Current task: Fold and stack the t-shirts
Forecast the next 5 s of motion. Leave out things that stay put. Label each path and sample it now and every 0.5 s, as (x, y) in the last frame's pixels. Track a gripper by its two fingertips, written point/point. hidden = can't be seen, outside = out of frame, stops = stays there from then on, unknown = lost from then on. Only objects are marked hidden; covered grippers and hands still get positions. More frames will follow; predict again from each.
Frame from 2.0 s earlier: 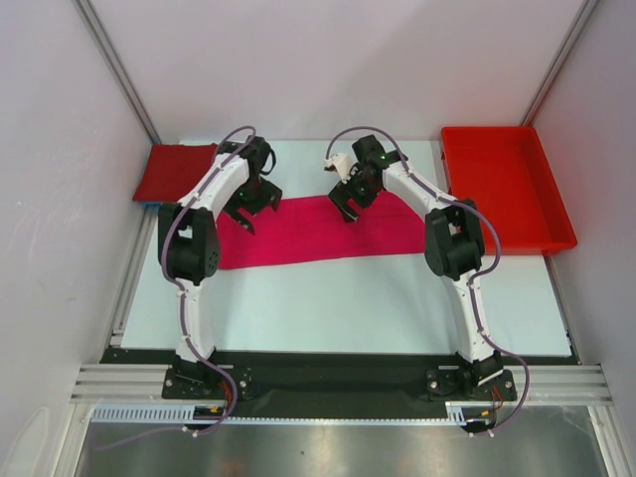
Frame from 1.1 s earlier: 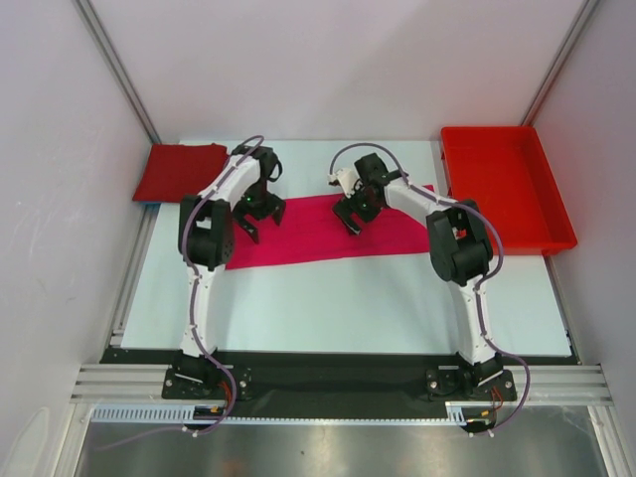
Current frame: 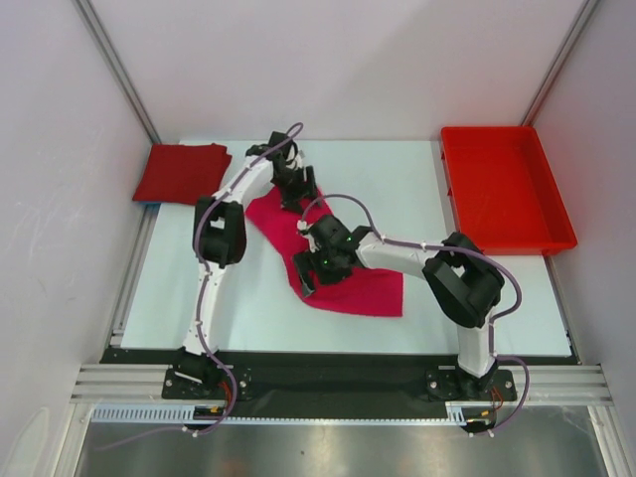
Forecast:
pink t-shirt: (324, 254) (337, 254) (336, 254) (336, 254) (336, 255) (342, 258) (343, 258) (343, 258) (343, 258) (344, 251) (343, 247)
robot's left gripper: (305, 215)/(322, 209) (329, 190)/(345, 184) (317, 178)/(336, 174) (317, 223)/(328, 220) (321, 216)/(332, 210) (337, 193)/(345, 186) (315, 186)/(329, 179) (306, 191)/(314, 190) (309, 202)/(316, 201) (313, 182)/(318, 179) (302, 177)/(313, 170)
robot's right gripper: (304, 296)/(328, 285) (308, 284)/(335, 277) (362, 254)/(387, 247) (372, 270)/(392, 265) (382, 286)/(402, 284) (366, 332)/(388, 331) (368, 259)/(393, 264) (356, 190)/(369, 189) (361, 199)/(363, 198) (359, 182)/(367, 180) (360, 169)/(387, 166)

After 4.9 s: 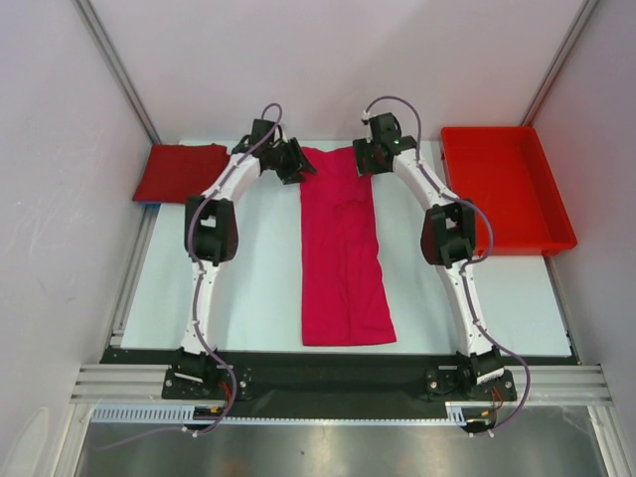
pink t-shirt: (343, 247) (343, 247) (343, 247) (343, 247) (343, 247) (343, 247) (342, 250) (340, 255) (339, 235) (338, 219) (338, 216)
robot's left gripper: (306, 179)/(316, 172) (287, 232)/(301, 229) (284, 326)/(298, 320) (298, 341)/(311, 335) (301, 342)/(312, 335) (305, 342)/(312, 337) (310, 344)/(310, 344) (297, 354)/(297, 354) (307, 271)/(307, 271) (308, 233)/(308, 233) (306, 226)/(306, 226)
robot's right gripper: (361, 173)/(381, 170) (385, 200)/(418, 201) (394, 301)/(412, 306) (394, 321)/(408, 327) (393, 328)/(407, 333) (386, 333)/(398, 340) (389, 341)/(389, 341) (390, 353)/(390, 353) (373, 261)/(373, 261) (370, 226)/(370, 226) (368, 220)/(368, 220)

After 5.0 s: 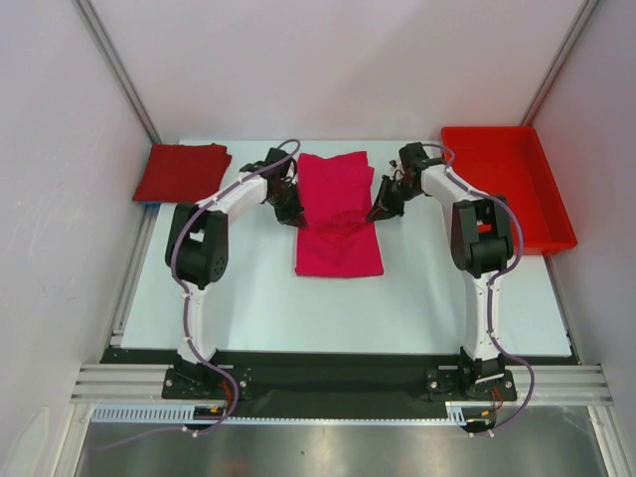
robot's left gripper: (306, 226)/(306, 226) (294, 214)/(304, 210) (294, 220)/(305, 216) (298, 217)/(309, 215) (301, 216)/(305, 215) (301, 214)/(301, 214) (297, 212)/(309, 210) (305, 217)/(308, 216) (302, 215)/(302, 215) (288, 221)/(300, 218) (323, 264)/(323, 264)
robot's right gripper: (368, 220)/(368, 220) (370, 202)/(375, 205) (362, 217)/(371, 221) (364, 207)/(376, 210) (365, 212)/(370, 214) (369, 211)/(369, 211) (365, 207)/(373, 209) (365, 214)/(368, 214) (373, 212)/(373, 212) (377, 218)/(386, 220) (358, 254)/(358, 254)

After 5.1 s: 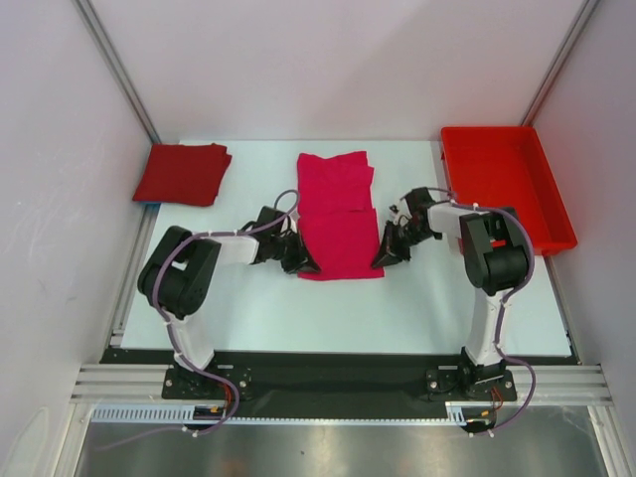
pink t-shirt: (339, 217) (339, 218) (339, 218) (339, 218) (339, 219) (336, 227) (335, 251) (334, 228) (336, 216) (339, 211) (339, 210)
robot's left gripper: (319, 271)/(319, 271) (295, 297)/(298, 296) (301, 289)/(314, 280) (302, 286)/(311, 277) (305, 280)/(309, 276) (300, 288)/(300, 288) (291, 308)/(291, 308) (297, 222)/(297, 222) (304, 193)/(305, 193) (287, 170)/(295, 164) (337, 210)/(340, 209)
robot's right gripper: (371, 266)/(371, 266) (391, 288)/(394, 290) (378, 277)/(389, 287) (375, 271)/(385, 282) (376, 271)/(380, 275) (378, 287)/(378, 287) (384, 307)/(384, 307) (373, 215)/(373, 215) (370, 190)/(370, 190) (382, 167)/(387, 174) (338, 203)/(339, 204)

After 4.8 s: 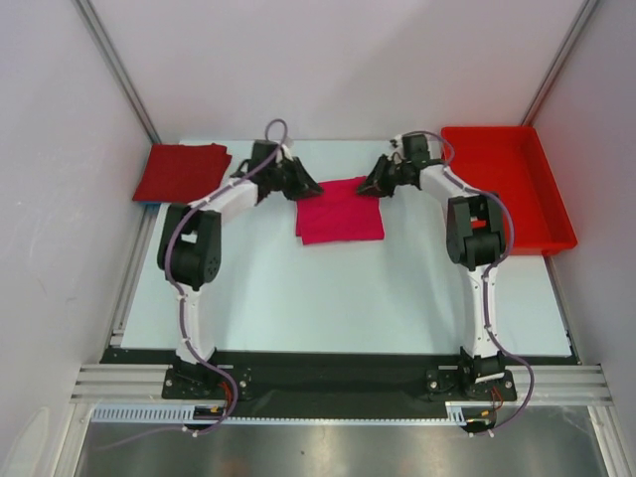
pink t-shirt: (339, 211) (340, 209) (337, 197) stops
robot's left gripper: (320, 193)/(322, 191) (333, 203)/(335, 202) (323, 175)/(325, 172) (315, 176)/(319, 173) (317, 211)/(319, 209) (299, 229)/(302, 226) (319, 212)/(322, 209) (306, 240)/(311, 237) (261, 243)/(275, 236) (225, 273)/(245, 256) (210, 290)/(228, 266)
robot's right gripper: (357, 192)/(358, 193) (342, 196)/(342, 196) (369, 171)/(369, 171) (380, 174)/(380, 175) (342, 198)/(342, 198) (373, 216)/(373, 217) (328, 212)/(329, 212) (374, 235)/(374, 236) (334, 224)/(352, 223) (315, 271)/(328, 243) (307, 234)/(315, 215)

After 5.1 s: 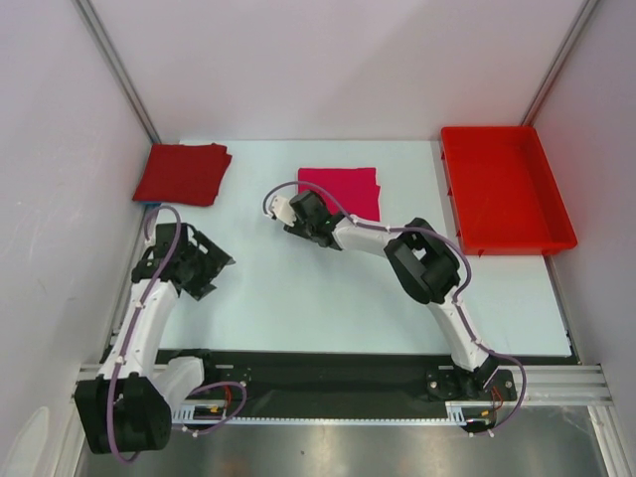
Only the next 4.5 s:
pink t-shirt: (338, 201) (336, 201) (336, 201) (333, 202) (329, 202) (298, 190) (262, 184) (240, 177) (226, 172) (222, 164)
robot's left gripper: (214, 286)/(231, 262) (263, 242)/(276, 220) (289, 223)/(298, 198) (307, 215)/(315, 190) (310, 197)/(310, 197) (276, 182)/(276, 182) (243, 166)/(244, 166) (225, 147)/(225, 148) (215, 140)/(215, 140) (211, 135)/(211, 135)
robot's right gripper: (310, 229)/(314, 219) (311, 228)/(312, 226) (312, 218)/(313, 217) (309, 216)/(310, 215) (317, 232)/(334, 220) (359, 255)/(379, 244) (363, 270)/(383, 260) (363, 272)/(381, 262) stops

